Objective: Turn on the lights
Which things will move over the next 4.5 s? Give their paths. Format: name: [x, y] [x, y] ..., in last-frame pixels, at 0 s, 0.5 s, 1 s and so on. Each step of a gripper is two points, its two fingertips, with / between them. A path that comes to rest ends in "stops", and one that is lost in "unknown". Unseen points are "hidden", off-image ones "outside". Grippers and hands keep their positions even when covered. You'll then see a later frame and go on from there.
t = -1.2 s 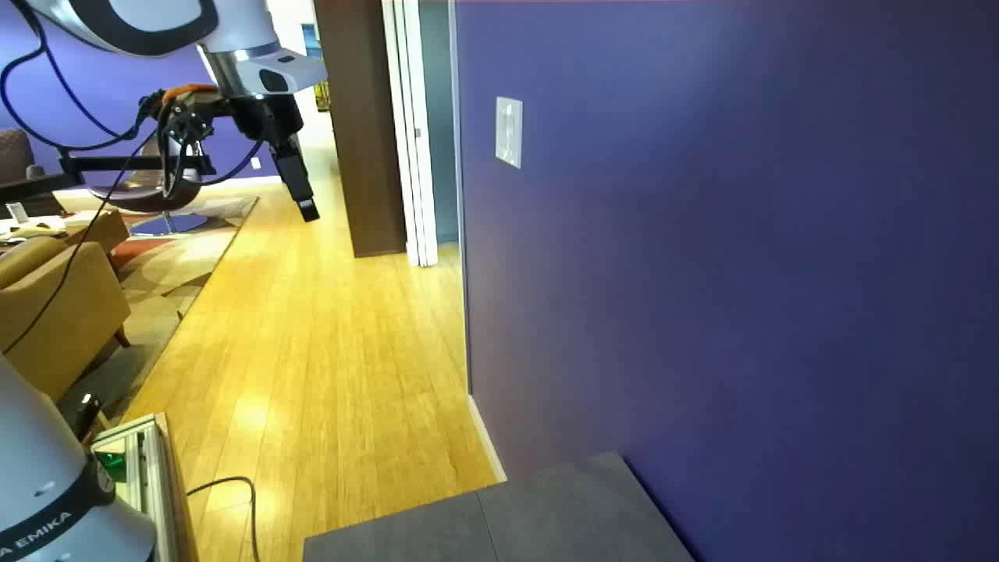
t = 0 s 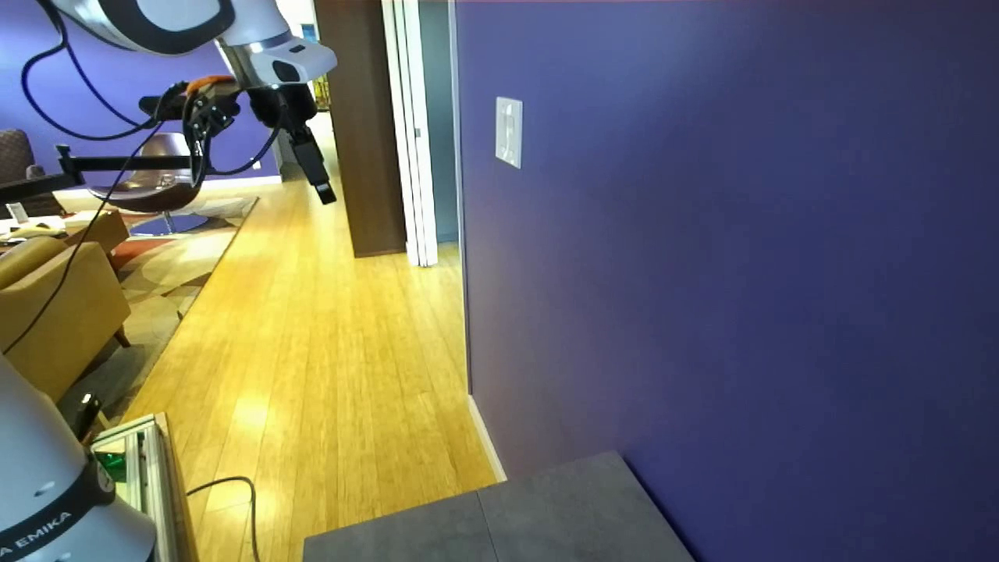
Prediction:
gripper: [332, 201]/[323, 178] [377, 156]/[372, 135] [414, 122]/[412, 113] [443, 115]/[443, 114] [466, 117]/[466, 117] [484, 122]/[483, 121] [492, 122]/[491, 121] [499, 121]/[498, 121] [482, 135]/[482, 135] [438, 121]/[436, 118]

